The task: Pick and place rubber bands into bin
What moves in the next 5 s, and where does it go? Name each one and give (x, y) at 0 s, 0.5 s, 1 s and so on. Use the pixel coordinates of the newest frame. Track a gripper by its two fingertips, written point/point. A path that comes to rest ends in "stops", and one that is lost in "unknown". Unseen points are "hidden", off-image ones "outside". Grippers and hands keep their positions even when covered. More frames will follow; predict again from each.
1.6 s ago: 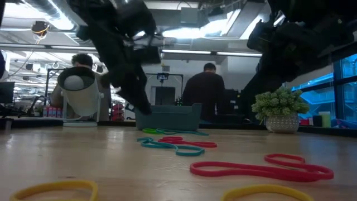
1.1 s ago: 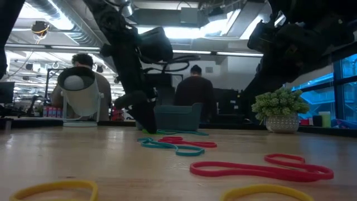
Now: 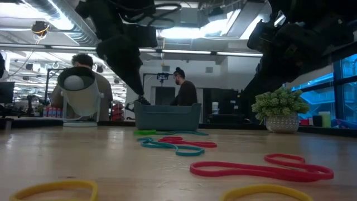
green rubber band: (145, 132) (151, 131) (155, 129) (154, 130) (151, 132) (151, 132) (151, 132) (151, 132) (151, 132) (151, 132) (146, 121)
robot's left gripper: (142, 95)/(142, 95) (144, 128)/(143, 129) (138, 143)/(138, 143) (144, 116)/(144, 116) (150, 105)/(150, 105) (145, 133)/(144, 134) (143, 137)/(143, 137) (147, 124)/(147, 124) (148, 126)/(147, 127) (145, 142)/(144, 144) (145, 119)/(145, 119)

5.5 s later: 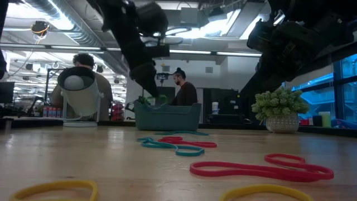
teal rubber band: (182, 132) (182, 132) (182, 132) (182, 132) (182, 132) (182, 132) (183, 132) (188, 122) (188, 90) (185, 92) hidden
robot's left gripper: (157, 98)/(157, 98) (154, 113)/(154, 113) (151, 99)/(152, 99) (130, 99)/(130, 99) (110, 107)/(110, 107) (113, 95)/(113, 95) (112, 96)/(112, 96) (111, 98)/(111, 98) (112, 97)/(112, 97) stops
robot's right gripper: (241, 95)/(241, 95) (242, 95)/(242, 95) (241, 95)/(241, 95) (232, 81)/(232, 82) (215, 87)/(215, 87) (200, 127)/(203, 126) (205, 136)/(206, 136) (214, 113)/(214, 113) (201, 62)/(201, 62) (187, 81)/(187, 81) (182, 103)/(184, 103)

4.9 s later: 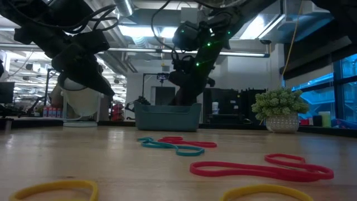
red rubber band: (187, 142) (187, 142) (187, 142) (187, 142) (187, 142) (185, 135) (182, 123) (168, 94) (166, 101) (165, 104) hidden
robot's left gripper: (113, 96)/(113, 96) (113, 96)/(113, 96) (112, 94)/(112, 94) (153, 94)/(152, 94) (180, 121)/(177, 122) (178, 145)/(175, 147) (177, 135)/(177, 135) (180, 64)/(180, 64) (170, 69)/(170, 69) (166, 109)/(166, 109) (162, 98)/(163, 99)
robot's right gripper: (182, 104)/(183, 104) (187, 95)/(191, 94) (228, 87)/(228, 88) (249, 107)/(249, 107) (245, 101)/(245, 101) stops

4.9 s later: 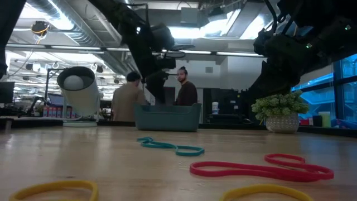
red rubber band: (267, 169) (267, 169) (267, 169) (267, 169) (267, 169) (268, 170) (271, 169) (273, 171) (273, 172) (272, 172) (250, 152)
robot's left gripper: (163, 104)/(164, 105) (150, 80)/(150, 80) (108, 89)/(108, 89) (102, 99)/(102, 99) (101, 99)/(101, 99) (96, 101)/(95, 101) stops
robot's right gripper: (244, 99)/(244, 100) (244, 100)/(244, 101) (250, 98)/(250, 98) (245, 88)/(245, 88) (268, 130)/(268, 130) (281, 161)/(282, 159) (297, 151)/(298, 150) (297, 150)/(297, 148) (292, 149)/(293, 148) (307, 166)/(307, 164) (312, 170)/(312, 170)

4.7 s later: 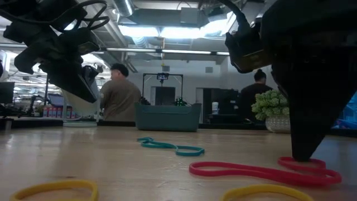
red rubber band: (272, 172) (236, 138) (200, 105) (163, 71) (168, 93) (168, 111) hidden hidden hidden hidden hidden
robot's left gripper: (94, 102)/(94, 102) (94, 101)/(94, 101) (95, 101)/(95, 101) (95, 101)/(95, 101) (95, 102)/(95, 102) (95, 102)/(95, 102) (96, 102)/(95, 102) (96, 102)/(96, 102) (92, 102)/(92, 102) (129, 103)/(129, 103) (155, 138)/(151, 141)
robot's right gripper: (312, 175)/(312, 172) (296, 138)/(296, 138) (219, 66)/(219, 66) (175, 42)/(175, 42) (174, 72)/(174, 72) (170, 107)/(172, 107) (173, 96)/(179, 97) (185, 82)/(186, 82) (214, 95)/(214, 95) (255, 135)/(255, 135) (251, 129)/(251, 129)

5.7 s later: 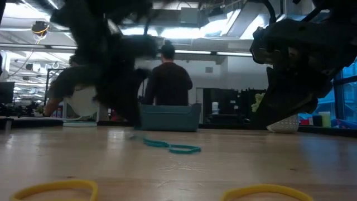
teal rubber band: (165, 144) (163, 117) (162, 89) hidden hidden hidden hidden hidden hidden hidden hidden
robot's left gripper: (138, 129)/(138, 130) (159, 59)/(159, 59) (160, 70)/(160, 70) (159, 114)/(159, 114) (155, 99)/(156, 100) (127, 89)/(127, 88) (105, 97)/(105, 97) (100, 104)/(100, 104) stops
robot's right gripper: (253, 129)/(253, 129) (253, 129)/(253, 129) (253, 129)/(253, 129) (253, 129)/(253, 129) (253, 129)/(253, 129) (251, 127)/(251, 128) (233, 111)/(233, 111) (281, 140)/(280, 140) (303, 200)/(290, 189) (292, 180)/(274, 169) outside

